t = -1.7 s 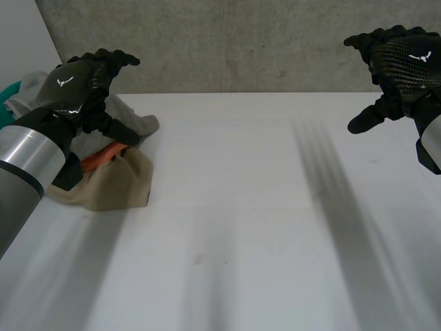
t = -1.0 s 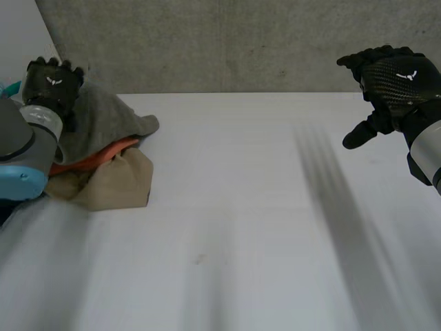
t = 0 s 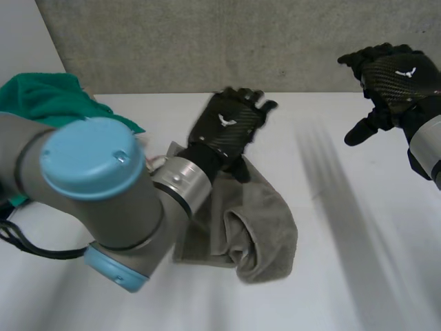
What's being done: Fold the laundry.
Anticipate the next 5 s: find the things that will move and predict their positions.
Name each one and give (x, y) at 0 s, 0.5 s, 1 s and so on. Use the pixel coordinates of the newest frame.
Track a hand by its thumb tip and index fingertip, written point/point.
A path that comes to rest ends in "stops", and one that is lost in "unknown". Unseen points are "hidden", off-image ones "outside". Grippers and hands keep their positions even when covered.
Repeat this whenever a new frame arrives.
gray towel: (233, 212) (233, 212) (234, 201) (237, 183) (223, 179) (194, 192) (196, 187) (211, 180) (241, 211) (233, 185) (228, 148)
left robot hand: (245, 179)/(276, 104) (216, 217)/(247, 150) (205, 192)/(232, 136) (206, 124)/(227, 82) (187, 90)/(200, 59) (151, 97)/(156, 73) (151, 96)/(155, 73) (146, 112)/(149, 90) (157, 190)/(164, 168) (153, 155)/(158, 134) (148, 121)/(153, 97)
right robot hand: (348, 141)/(340, 60) (336, 205)/(316, 135) (340, 195)/(319, 143) (353, 135)/(341, 107) (341, 143)/(332, 112) (296, 232)/(284, 173) (274, 262)/(260, 217) (329, 177)/(318, 151) (345, 204)/(326, 179) (356, 169)/(341, 141) (367, 108)/(360, 87)

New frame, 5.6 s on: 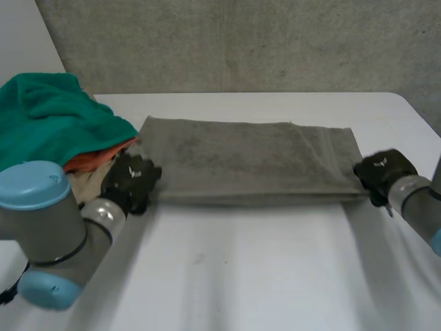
gray towel: (251, 162) (253, 169) (255, 176) (255, 178) (255, 179) (256, 177) (256, 176) (258, 177) (269, 183) (280, 189) (284, 192)
left robot hand: (142, 210)/(156, 185) (137, 218)/(152, 188) (131, 226)/(149, 192) (131, 230)/(149, 195) (132, 233)/(150, 199) (137, 219)/(150, 194) (135, 213)/(146, 194) (131, 213)/(145, 193) (147, 190)/(163, 161) (164, 167)/(180, 128) (165, 178)/(183, 126)
right robot hand: (373, 199)/(359, 179) (384, 199)/(369, 179) (395, 198)/(380, 179) (397, 202)/(381, 182) (397, 206)/(379, 186) (396, 209)/(379, 188) (399, 209)/(380, 187) (402, 203)/(383, 180) (403, 181)/(386, 150) (403, 159)/(389, 120) (416, 193)/(395, 147)

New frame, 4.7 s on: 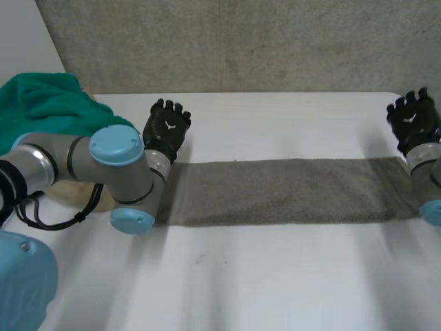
gray towel: (284, 192) (284, 192) (327, 199) (267, 199) (267, 200) (263, 205) (251, 205) (250, 206) (249, 205) (247, 205) (296, 168)
left robot hand: (170, 157)/(187, 114) (161, 192)/(180, 134) (158, 190)/(177, 129) (154, 196)/(174, 132) (212, 202)/(236, 142) (194, 198)/(215, 132) (199, 190)/(215, 124) (230, 240)/(240, 183) (228, 228)/(246, 165) (225, 216)/(252, 146) (226, 209)/(253, 139)
right robot hand: (404, 150)/(391, 108) (424, 221)/(398, 173) outside (220, 210)/(207, 192) (320, 229)/(302, 203) (299, 189)/(281, 155) (271, 197)/(247, 131) (279, 229)/(261, 178) (274, 230)/(261, 190) (269, 231)/(261, 202) (322, 162)/(319, 138)

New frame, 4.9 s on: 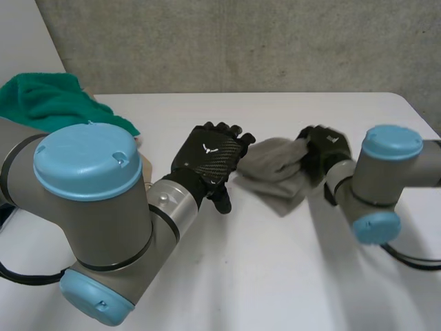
gray towel: (278, 173) (369, 147) (408, 139) stops
green towel: (54, 130) (54, 130) (54, 130) (54, 130) (116, 133) (219, 189) (260, 226) (261, 225) (265, 221) (264, 218) (260, 204)
left robot hand: (225, 210)/(253, 139) (227, 207)/(254, 138) (216, 185)/(239, 114) (110, 140)/(125, 89) (133, 119)/(146, 85) (191, 146)/(210, 95) (193, 178)/(219, 126) (200, 193)/(228, 161) (205, 185)/(227, 156) (196, 182)/(210, 151) (185, 175)/(200, 147)
right robot hand: (306, 166)/(300, 146) (385, 147)/(397, 107) (431, 142)/(437, 96) (372, 192)/(346, 138) (346, 203)/(315, 138) (362, 196)/(335, 130) (323, 235)/(299, 173) (302, 245)/(284, 204) (350, 191)/(332, 153) (333, 218)/(313, 165) (336, 203)/(323, 175)

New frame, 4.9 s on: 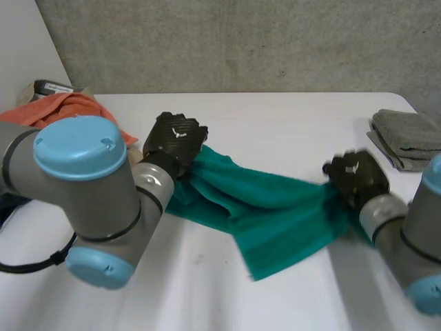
green towel: (260, 205) (259, 197) (258, 189) (257, 182) (257, 180) (256, 178) (255, 177) (265, 186) (266, 186) (275, 183) (278, 148)
left robot hand: (187, 174)/(202, 146) (177, 182)/(195, 148) (166, 190)/(188, 149) (162, 194)/(185, 151) (166, 194)/(189, 153) (169, 191)/(191, 155) (161, 173)/(176, 151) (164, 211)/(186, 172) (175, 197)/(194, 168) (141, 169)/(156, 148) (124, 102)/(135, 85)
right robot hand: (340, 199)/(327, 172) (320, 218)/(308, 184) (300, 236)/(288, 195) (291, 238)/(280, 197) (297, 213)/(288, 183) (304, 193)/(295, 170) (320, 181)/(307, 155) (365, 179)/(342, 152) (372, 192)/(347, 163) (415, 171)/(394, 146) (439, 108)/(425, 88)

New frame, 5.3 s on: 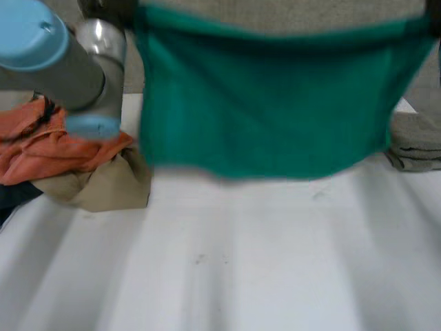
green towel: (274, 98) (274, 102) (264, 196) (272, 203) (274, 206) (275, 209) (274, 203) (270, 184) (270, 183) (318, 190) (279, 186)
left robot hand: (130, 24)/(138, 8) (128, 120)/(137, 100) (129, 231)/(145, 206) (146, 190)/(160, 166) (140, 216)/(157, 191) (134, 241)/(153, 216) (140, 222)/(157, 196) (164, 134)/(174, 107) (145, 181)/(158, 120) (140, 173)/(153, 105) (139, 177)/(151, 105)
right robot hand: (435, 33)/(429, 15) (412, 89)/(399, 65) (414, 209)/(389, 186) (407, 182)/(387, 160) (417, 195)/(394, 173) (427, 208)/(401, 185) (418, 194)/(396, 169) (380, 139)/(373, 110) (409, 210)/(378, 157) outside (271, 163)/(249, 140)

